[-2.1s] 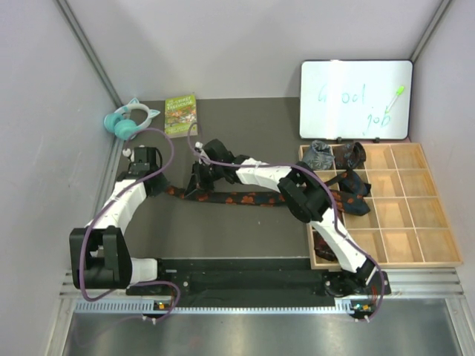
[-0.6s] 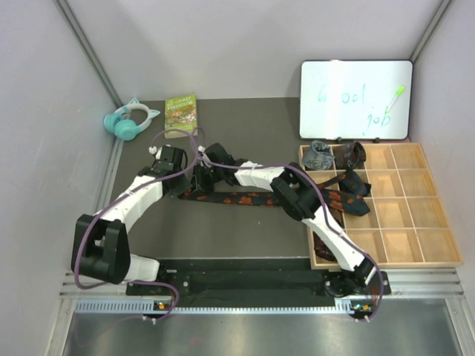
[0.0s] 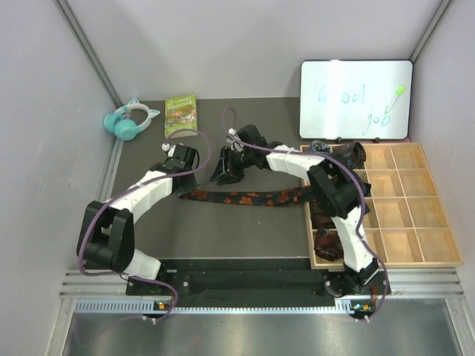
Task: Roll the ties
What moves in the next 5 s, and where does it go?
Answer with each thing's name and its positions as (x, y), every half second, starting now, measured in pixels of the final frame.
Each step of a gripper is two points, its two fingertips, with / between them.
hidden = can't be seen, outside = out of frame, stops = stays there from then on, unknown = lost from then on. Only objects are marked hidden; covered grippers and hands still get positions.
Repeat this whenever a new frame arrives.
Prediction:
dark tie with orange flowers: (279, 199) (279, 199) (279, 199) (279, 199) (279, 199) (279, 199) (278, 198) (270, 195) stops
robot's left gripper: (190, 190)/(190, 190) (196, 192)/(203, 191) (195, 188)/(204, 186) (176, 183)/(185, 179) (182, 198)/(186, 197) (187, 194)/(190, 192) (184, 193)/(185, 192) (169, 188)/(170, 188) (176, 187)/(176, 186) (199, 180)/(200, 180) (211, 191)/(213, 190)
robot's right gripper: (211, 181)/(217, 184) (224, 178)/(231, 182) (219, 177)/(226, 181) (203, 175)/(209, 178) (196, 179)/(201, 181) (194, 179)/(196, 180) (195, 189)/(197, 190) (180, 184)/(183, 185) (194, 190)/(198, 192) (215, 179)/(220, 182) (225, 176)/(232, 180)

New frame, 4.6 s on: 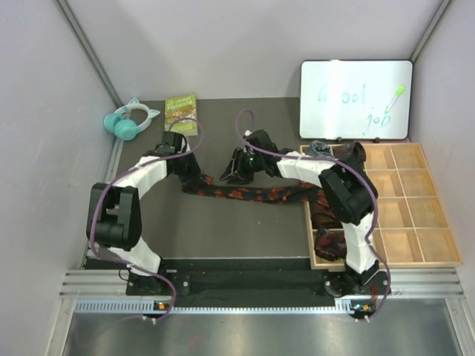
robot's left gripper: (205, 181)/(206, 181) (209, 193)/(216, 190) (184, 194)/(192, 191) (187, 206)/(190, 205) (192, 194)/(193, 194) (184, 204)/(187, 202) (166, 198)/(175, 191) (173, 189)/(184, 180) (177, 191)/(188, 183) (182, 192)/(193, 184) (188, 186)/(194, 181)
robot's right gripper: (221, 179)/(227, 182) (221, 170)/(228, 174) (202, 164)/(207, 167) (194, 177)/(196, 178) (192, 183)/(194, 184) (191, 177)/(197, 180) (206, 165)/(209, 166) (203, 178)/(204, 178) (207, 189)/(207, 190) stops

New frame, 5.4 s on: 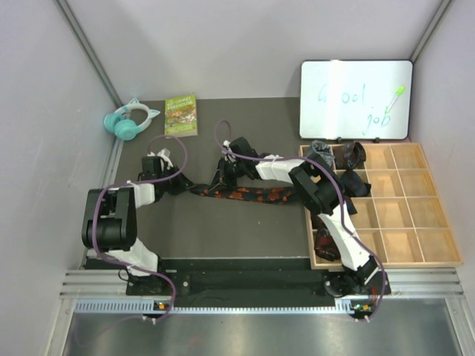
dark tie with orange flowers: (275, 195) (278, 195) (280, 195) (281, 195) (283, 195) stops
robot's left gripper: (195, 185)/(195, 185) (200, 180)/(200, 180) (211, 183)/(211, 183) (217, 181)/(217, 181) (223, 186)/(223, 186) (227, 189)/(227, 189) (229, 189)/(238, 188) (227, 192)/(239, 189) (227, 192)/(227, 192) stops
robot's right gripper: (208, 191)/(208, 191) (208, 192)/(208, 192) (208, 192)/(208, 192) (215, 189)/(218, 191) (229, 184)/(235, 187) (244, 179)/(250, 183) (244, 179)/(250, 183) (241, 176)/(246, 180) (238, 176)/(243, 180) (229, 186)/(234, 188) (223, 190)/(224, 191)

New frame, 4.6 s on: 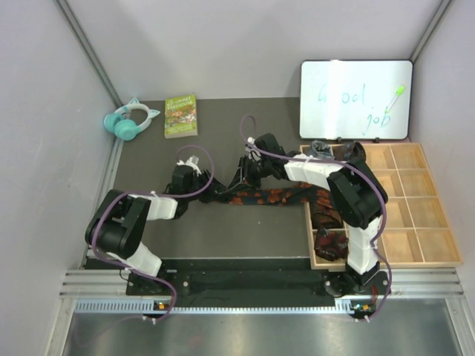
dark tie with orange flowers: (286, 196) (286, 196) (285, 197) (285, 197) (284, 197) (284, 197) (283, 196) (280, 196) (265, 196) stops
robot's left gripper: (224, 192)/(229, 188) (224, 191)/(225, 190) (224, 191)/(224, 190) (223, 192)/(225, 190) (210, 182)/(220, 176) (201, 196)/(214, 190) (209, 195)/(218, 191) (210, 194)/(210, 194) (193, 193)/(194, 193) (190, 185)/(192, 185) (199, 186)/(200, 186)
robot's right gripper: (228, 190)/(231, 192) (220, 191)/(221, 191) (223, 200)/(223, 200) (225, 200)/(225, 200) (226, 201)/(226, 201) (226, 201)/(226, 201) (226, 201)/(226, 201) (226, 199)/(226, 199) (229, 187)/(230, 188) (234, 189)/(235, 189) (270, 178)/(272, 180)

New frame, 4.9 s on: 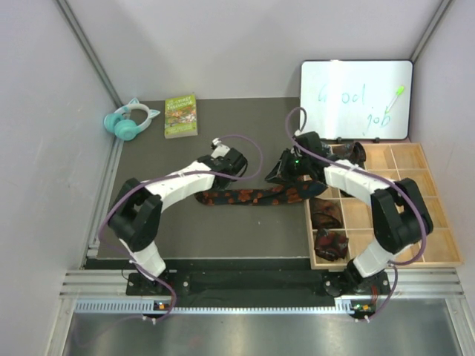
robot's left gripper: (197, 185)/(199, 186) (212, 189)/(214, 190) (218, 193)/(220, 194) (221, 195)/(226, 197) (225, 193)/(232, 195) (226, 189)/(234, 190) (215, 184)/(219, 184) (204, 206)/(204, 206) (215, 213)/(215, 213) (219, 212)/(219, 212) (223, 205)/(223, 205)
robot's right gripper: (266, 179)/(268, 180) (284, 176)/(286, 177) (287, 178)/(289, 180) (288, 180)/(290, 181) (288, 180)/(290, 181) (282, 181)/(285, 182) (251, 180)/(254, 181) (225, 158)/(232, 160) (211, 178)/(219, 179) (209, 182)/(217, 183) (210, 186)/(217, 187)

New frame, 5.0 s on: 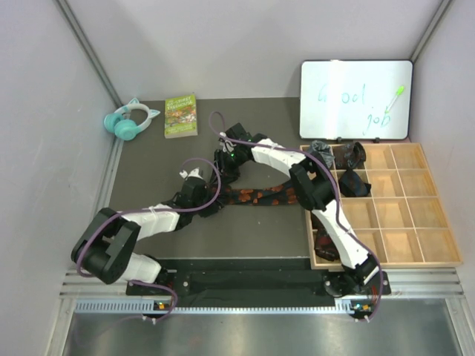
robot's left gripper: (223, 206)/(223, 206) (225, 200)/(225, 200) (225, 200)/(225, 200) (221, 202)/(221, 202) (199, 189)/(208, 186) (195, 190)/(206, 186) (195, 192)/(207, 187) (202, 193)/(213, 188) (210, 192)/(218, 188) (212, 196)/(220, 193) (215, 196)/(221, 192)
robot's right gripper: (210, 185)/(217, 187) (211, 188)/(218, 189) (212, 187)/(219, 189) (209, 172)/(218, 174) (218, 176)/(222, 177) (218, 178)/(219, 178) (225, 191)/(226, 191) stops

